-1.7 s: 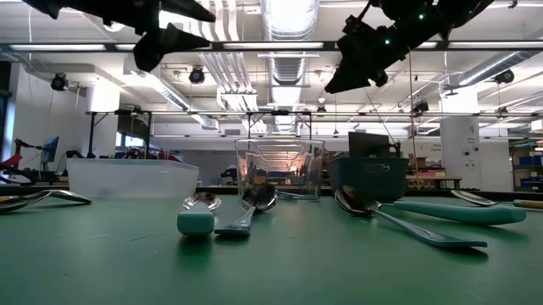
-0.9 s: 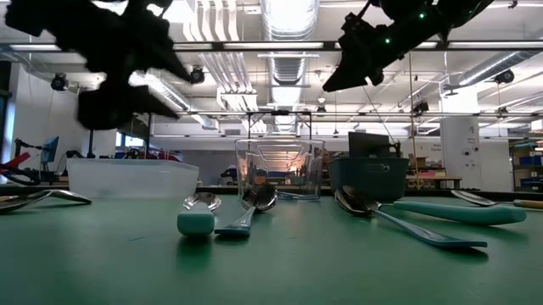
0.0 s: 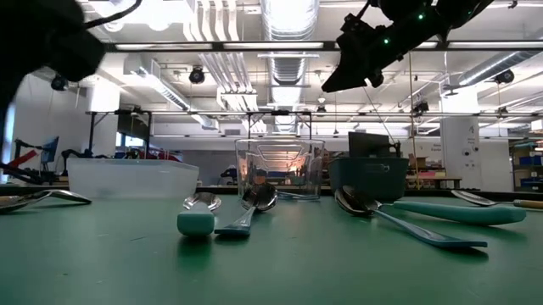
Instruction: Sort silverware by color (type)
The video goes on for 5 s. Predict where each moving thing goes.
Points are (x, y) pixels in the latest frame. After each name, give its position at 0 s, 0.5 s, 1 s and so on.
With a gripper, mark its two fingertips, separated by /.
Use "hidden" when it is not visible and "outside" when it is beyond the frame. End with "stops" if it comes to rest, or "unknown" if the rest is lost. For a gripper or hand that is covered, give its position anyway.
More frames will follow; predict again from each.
teal-handled spoon: (12, 204) (12, 204) (13, 204) (17, 204) (20, 204) (69, 168) (119, 132) (159, 106) (160, 122) (149, 141) (141, 150)
robot's left gripper: outside outside outside outside outside outside (132, 105)/(134, 105) (169, 102)/(170, 102) (166, 119)/(168, 119) (153, 138)/(154, 138) (146, 146)/(148, 146)
robot's right gripper: (321, 89)/(324, 91) (321, 91)/(323, 92) (319, 100)/(322, 101) (319, 101)/(321, 102) (319, 101)/(321, 102) (319, 102)/(321, 103) (319, 101)/(321, 102) (319, 101)/(321, 102) (320, 102)/(322, 103) (320, 102)/(322, 103) (324, 111)/(326, 112)

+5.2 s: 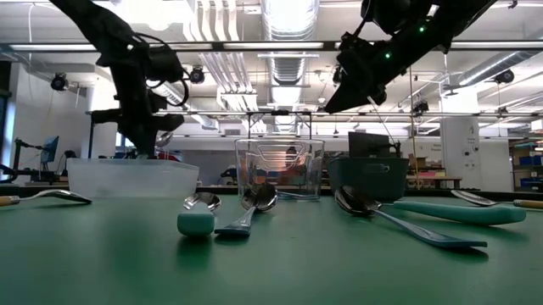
teal-handled spoon: (141, 155) (136, 164) (137, 169) (138, 169) (140, 169) (139, 169) (142, 169) (141, 170) (144, 175) hidden hidden
robot's left gripper: (147, 154)/(149, 154) (143, 162)/(144, 162) (140, 170)/(142, 170) (142, 172)/(143, 172) (143, 174)/(145, 174) (138, 176)/(140, 176) (143, 166)/(145, 166) (140, 165)/(142, 165) (147, 172)/(149, 172) (145, 182)/(146, 182) (143, 184)/(144, 184)

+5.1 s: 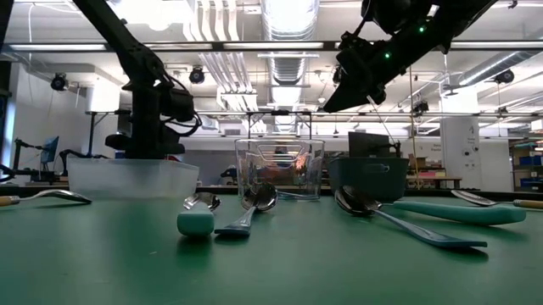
robot's left gripper: (142, 184)/(144, 184) (139, 184)/(141, 184) (138, 184)/(140, 185) (135, 183)/(139, 184) (134, 182)/(142, 184) (156, 159)/(163, 160) (196, 110)/(201, 109) (199, 91)/(203, 87) (202, 86)/(205, 82) (206, 80)/(209, 76) (208, 76)/(210, 71)
robot's right gripper: (323, 111)/(326, 112) (323, 111)/(326, 112) (323, 111)/(326, 112) (323, 111)/(326, 112) (324, 111)/(326, 112) (323, 111)/(326, 112) (323, 108)/(325, 110) (339, 121)/(341, 124) (340, 111)/(342, 116) (348, 102)/(351, 108) (428, 142)/(431, 146)

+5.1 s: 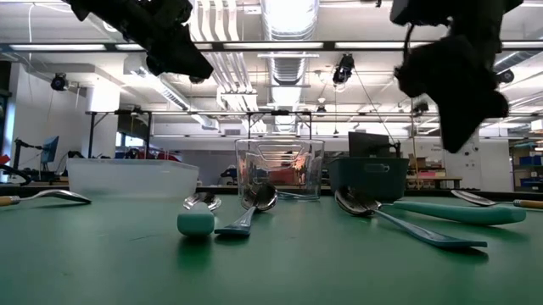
wooden-handled fork: (512, 202) (512, 202) (512, 202) (512, 202) (511, 202) (508, 202) (505, 202) (493, 189) (478, 171) (425, 137) (379, 118)
robot's right gripper: (448, 149)/(452, 152) (527, 162)/(530, 161) (518, 169)/(526, 167) (524, 198)/(532, 194) (533, 215)/(541, 211) (532, 215)/(534, 214) (530, 213)/(532, 212) (516, 204)/(517, 204) (471, 175)/(473, 175) (417, 136)/(419, 137) (358, 114)/(360, 115)

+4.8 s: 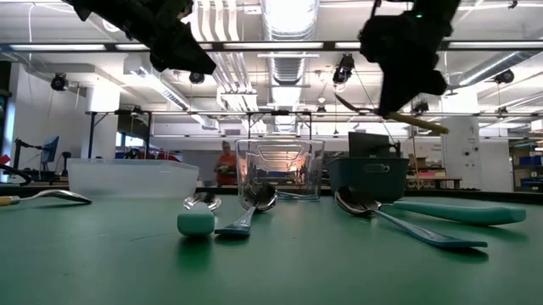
wooden-handled fork: (393, 116) (358, 121) (346, 131) (359, 145) (360, 153) (361, 160) (363, 164) (363, 165) hidden hidden hidden
robot's left gripper: (211, 71)/(213, 68) (214, 66)/(216, 62) (215, 51)/(217, 52) (207, 63)/(210, 65) stops
robot's right gripper: (382, 117)/(383, 118) (334, 116)/(336, 116) (343, 135)/(345, 135) (357, 153)/(359, 153) (361, 161)/(363, 162) (361, 162)/(363, 162) (367, 168)/(369, 168) (363, 168)/(366, 168) (362, 168)/(364, 168) (363, 174)/(365, 174) (361, 174)/(363, 174)

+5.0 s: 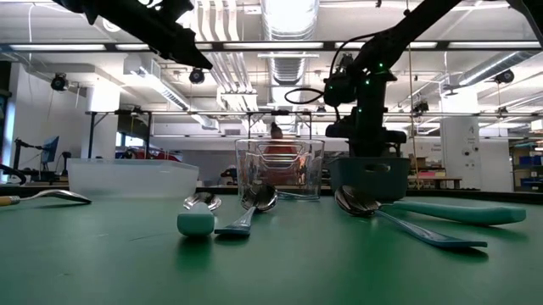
robot's left gripper: (206, 65)/(210, 66) (206, 65)/(210, 66) (206, 65)/(210, 66) (206, 65)/(210, 66) (206, 65)/(210, 66) (206, 65)/(210, 66) (206, 65)/(210, 66) (206, 65)/(210, 66) (206, 65)/(210, 66) (206, 65)/(210, 66) (198, 82)/(202, 81)
robot's right gripper: (361, 174)/(363, 174) (361, 174)/(363, 174) (360, 175)/(362, 175) (362, 181)/(364, 181) (361, 182)/(363, 182) (361, 182)/(363, 182) (361, 182)/(363, 182) (360, 182)/(364, 182) (359, 182)/(365, 182) (355, 167)/(362, 167) (347, 115)/(352, 116)

